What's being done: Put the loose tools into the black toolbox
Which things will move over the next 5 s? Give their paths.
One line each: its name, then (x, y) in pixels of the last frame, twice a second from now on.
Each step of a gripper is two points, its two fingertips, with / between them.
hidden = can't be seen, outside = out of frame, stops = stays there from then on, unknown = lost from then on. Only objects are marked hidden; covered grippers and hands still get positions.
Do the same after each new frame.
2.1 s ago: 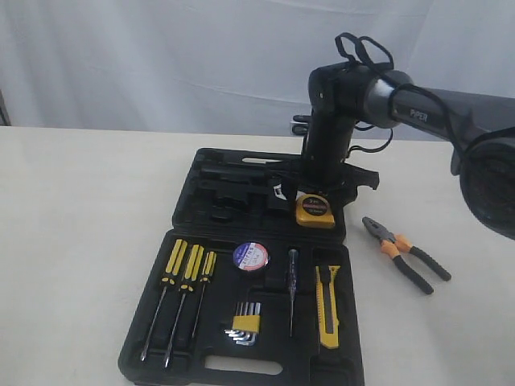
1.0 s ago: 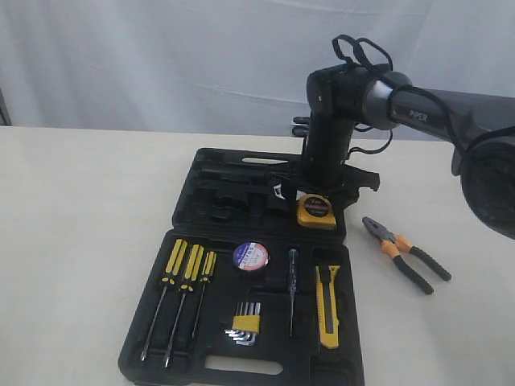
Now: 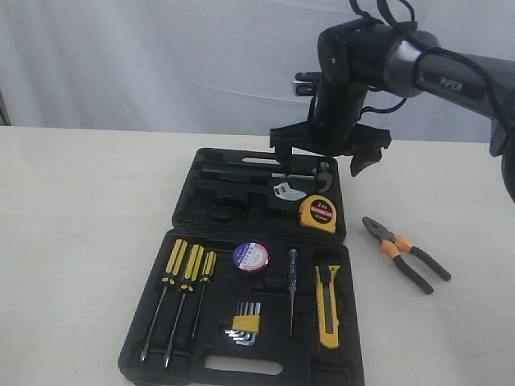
robot's right gripper: (290, 171)/(352, 171) (323, 174)/(323, 174) (312, 205)/(312, 205) (312, 199)/(312, 199) (319, 199)/(319, 199) (316, 213)/(316, 213) (313, 205)/(313, 205) (320, 204)/(320, 204) (321, 219)/(321, 219) (319, 214)/(319, 214) (331, 165)/(331, 165)

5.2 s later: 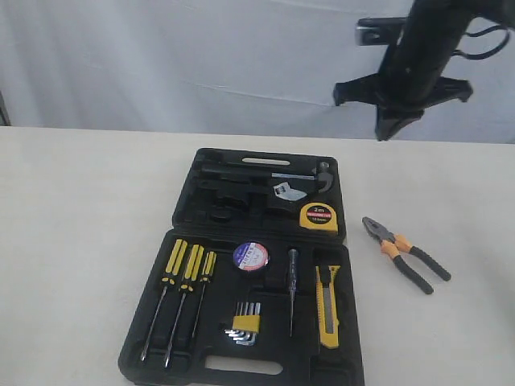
orange and black pliers: (406, 254) (406, 254) (406, 254) (404, 252) (423, 250) (427, 250) (427, 250) (427, 250) (427, 250) (427, 250) (428, 229)
robot's right gripper: (382, 135)/(382, 135) (402, 214)/(402, 214) (374, 243)/(375, 243) (375, 234)/(375, 234) (437, 238)/(437, 238) (436, 219)/(436, 219) (458, 199)/(458, 199) (435, 216)/(477, 197) (427, 250)/(457, 226) (417, 270)/(442, 246) (428, 266)/(445, 250)

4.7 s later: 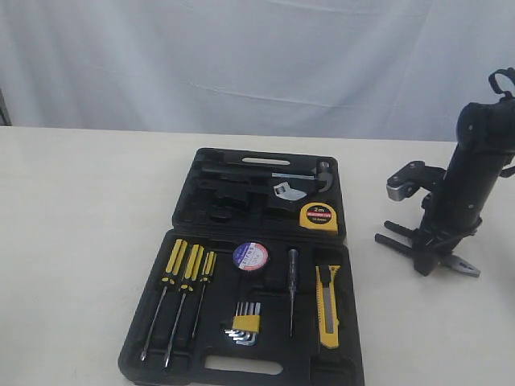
yellow tape measure: (319, 218) (319, 218) (319, 218) (319, 218) (319, 218) (320, 220) (324, 224) (324, 227) stops
orange and black pliers: (427, 250) (428, 215) (310, 163) (268, 179) (229, 195) (229, 207) (233, 214) (234, 222) (234, 230) stops
black toolbox: (250, 272) (250, 272) (250, 272) (250, 272) (250, 272) (253, 274) (261, 280) (263, 283) stops
robot's right gripper: (421, 271)/(444, 248) (427, 234)/(445, 218) (319, 181)/(332, 158) (251, 204)/(262, 180) (232, 212)/(244, 188) (232, 223)/(242, 200) (237, 232)/(247, 209) (237, 232)/(247, 210) (232, 240)/(249, 204) (213, 195)/(218, 191) (201, 217)/(201, 217)

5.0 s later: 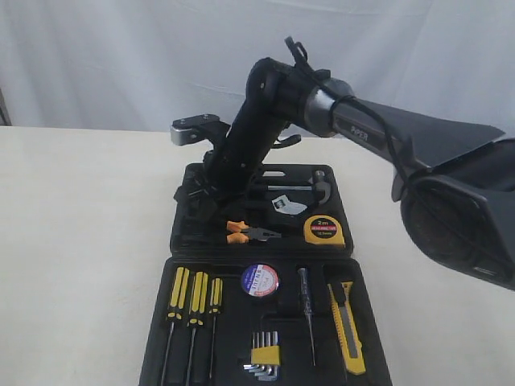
robot's right gripper: (201, 217)/(201, 217) (209, 235)/(209, 235) (210, 225)/(210, 225) (215, 215)/(215, 215) (228, 207)/(228, 207) (226, 225)/(226, 225) (226, 218)/(226, 217) (236, 228)/(236, 228) (231, 173)/(231, 172) (274, 206)/(274, 206) outside

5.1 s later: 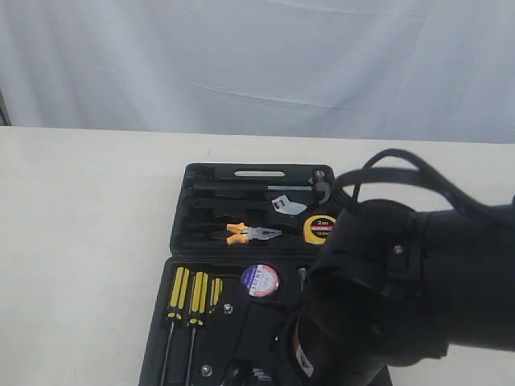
black toolbox: (263, 287) (263, 287) (263, 287) (263, 287) (263, 287) (263, 289) (288, 281) (311, 236) (295, 284) (285, 279) (279, 275)
robot's right gripper: outside outside outside outside outside outside (260, 326)/(262, 306) (295, 169)/(300, 156) (321, 240)/(325, 232) (314, 236)/(338, 200) (316, 228)/(345, 195)

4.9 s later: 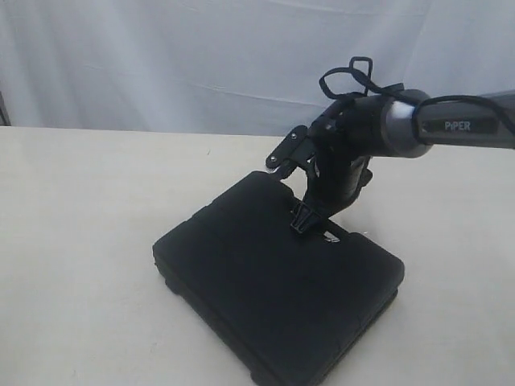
robot's right gripper: (316, 228)/(345, 194) (318, 233)/(342, 197) (321, 224)/(344, 187) (323, 222)/(355, 172) (322, 210)/(357, 159) (323, 228)/(366, 184) (317, 230)/(363, 193) (279, 225)/(336, 204) (211, 278)/(211, 277) (191, 363)/(191, 363) (261, 384)/(261, 384)

